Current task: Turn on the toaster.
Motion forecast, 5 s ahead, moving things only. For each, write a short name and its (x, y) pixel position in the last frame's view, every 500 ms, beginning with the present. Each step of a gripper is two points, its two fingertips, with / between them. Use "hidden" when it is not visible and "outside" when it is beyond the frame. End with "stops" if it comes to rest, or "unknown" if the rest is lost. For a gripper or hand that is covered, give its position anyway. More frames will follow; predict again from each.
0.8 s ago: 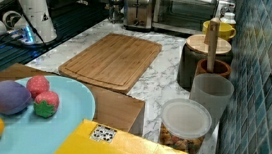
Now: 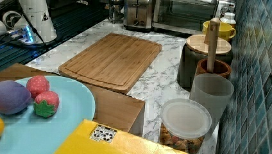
toaster lever: (136, 5) (136, 5) (136, 5) (136, 5) (136, 5) (136, 5) (136, 6) (136, 8) (136, 9) (136, 11) (136, 15)
robot gripper: outside outside outside outside outside outside outside (133, 6)/(136, 6) (134, 8)/(137, 8) (134, 9)/(137, 9) (135, 13)/(138, 13)

